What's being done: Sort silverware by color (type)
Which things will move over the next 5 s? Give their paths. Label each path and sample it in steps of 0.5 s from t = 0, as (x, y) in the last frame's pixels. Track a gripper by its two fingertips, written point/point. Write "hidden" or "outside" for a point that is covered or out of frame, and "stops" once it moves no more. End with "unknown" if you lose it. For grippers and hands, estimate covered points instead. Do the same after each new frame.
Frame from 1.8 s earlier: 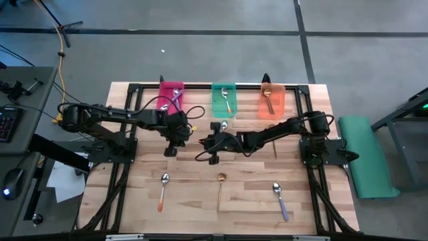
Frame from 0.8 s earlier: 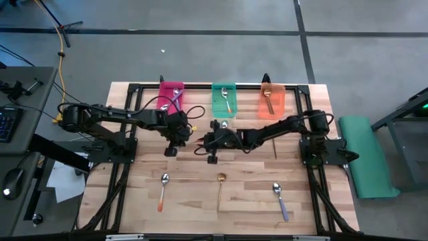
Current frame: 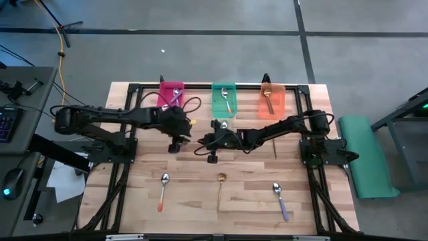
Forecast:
orange-handled spoon: (205, 140) (213, 126) (221, 111) (224, 103) (223, 102) (223, 101) stops
robot's right gripper: (198, 141)/(198, 141) (213, 121)/(213, 121) (223, 102)/(223, 102) (227, 91)/(227, 91) (230, 89)/(230, 89) (229, 92)/(229, 92) (227, 98)/(229, 96) (227, 101)/(232, 98) (223, 101)/(223, 101) (231, 126)/(231, 126) (253, 155)/(253, 155)

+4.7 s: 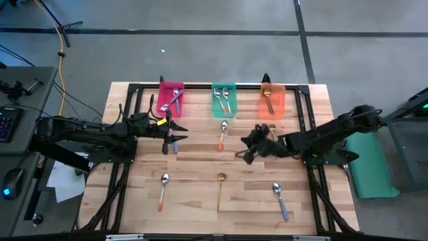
purple-handled spoon: (281, 202) (281, 202) (281, 202) hidden hidden hidden (247, 181) (223, 164) (207, 141) stops
robot's left gripper: (188, 131)/(188, 136) (188, 131)/(188, 136) (188, 131)/(188, 136) (188, 131)/(188, 136) (188, 131)/(188, 137) (188, 131)/(188, 136) (188, 131)/(188, 137) (189, 134)/(189, 140) (188, 133)/(188, 138) (194, 139)/(192, 147) (210, 141)/(208, 151)
robot's right gripper: (240, 139)/(240, 138) (264, 169)/(264, 169) (278, 195)/(278, 194) (276, 194)/(281, 192) (274, 192)/(277, 191) (261, 189)/(261, 189) (243, 178)/(243, 177) (220, 163)/(220, 163) (203, 140)/(203, 140) (202, 143)/(202, 143) (202, 143)/(202, 143)

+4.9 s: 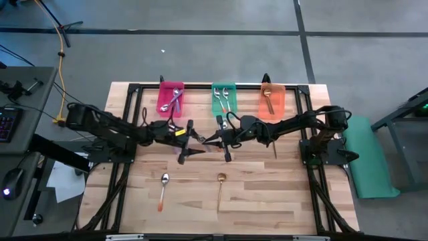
purple-handled spoon: (206, 143) (206, 142) (204, 140) (184, 111) (175, 99) (173, 99) stops
robot's left gripper: (208, 141)/(206, 151) (211, 143)/(210, 148) (208, 141)/(208, 142) (177, 110)/(178, 111) (170, 99)/(171, 99) (169, 98)/(170, 100) (171, 94)/(172, 95) (180, 109)/(181, 110) (182, 128)/(182, 129) stops
robot's right gripper: (202, 143)/(202, 143) (202, 142)/(202, 142) (202, 137)/(202, 136) (214, 124)/(215, 123) (217, 125)/(217, 125) (217, 125)/(217, 125) (220, 130)/(220, 130) (226, 169)/(226, 165) (222, 175)/(225, 168) (220, 178)/(222, 174) (219, 180)/(219, 179)

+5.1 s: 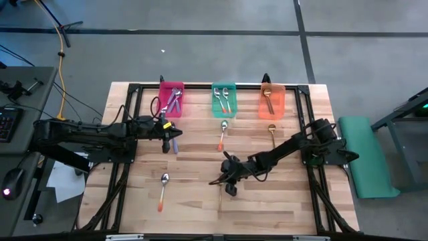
gold spoon: (221, 191) (234, 168) (261, 116) (269, 97) (270, 98) (270, 100) stops
robot's left gripper: (182, 132)/(183, 133) (183, 130)/(183, 131) (183, 130)/(183, 130) (183, 130)/(183, 130) (184, 129)/(184, 129) (184, 128)/(184, 129) (184, 128)/(184, 129) (184, 128)/(184, 129) (183, 133)/(183, 134) (176, 150)/(176, 151) (160, 165)/(161, 167)
robot's right gripper: (219, 180)/(219, 180) (231, 155)/(231, 155) (265, 101)/(265, 101) (271, 82)/(271, 82) (271, 84)/(271, 84) (268, 88)/(268, 88) (266, 89)/(267, 87) (238, 88)/(238, 88) (228, 103)/(228, 103) stops

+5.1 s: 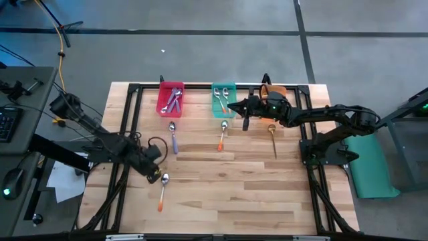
orange-handled spoon: (163, 191) (163, 191) (166, 191) (165, 185) (162, 181) hidden hidden hidden hidden (205, 107) (218, 95)
robot's left gripper: (158, 168)/(160, 171) (158, 176)/(162, 182) (161, 178)/(165, 184) (159, 167)/(163, 174) (157, 170)/(162, 176) (156, 166)/(161, 172) (161, 169)/(161, 170) (170, 161)/(170, 161) (192, 132)/(192, 132) (207, 103)/(207, 103) (223, 87)/(223, 87)

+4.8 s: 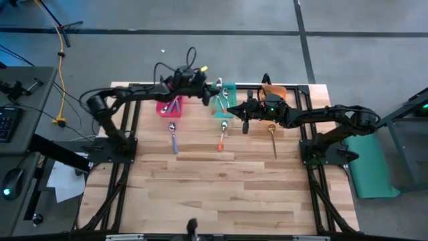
robot's left gripper: (219, 92)/(219, 92) (224, 87)/(224, 87) (222, 87)/(222, 87) (220, 89)/(221, 90) (218, 90)/(218, 90) (216, 90)/(217, 92) (212, 101)/(212, 101) (194, 135)/(194, 135) (173, 141)/(174, 144) (171, 132)/(175, 137) (171, 133)/(173, 137)

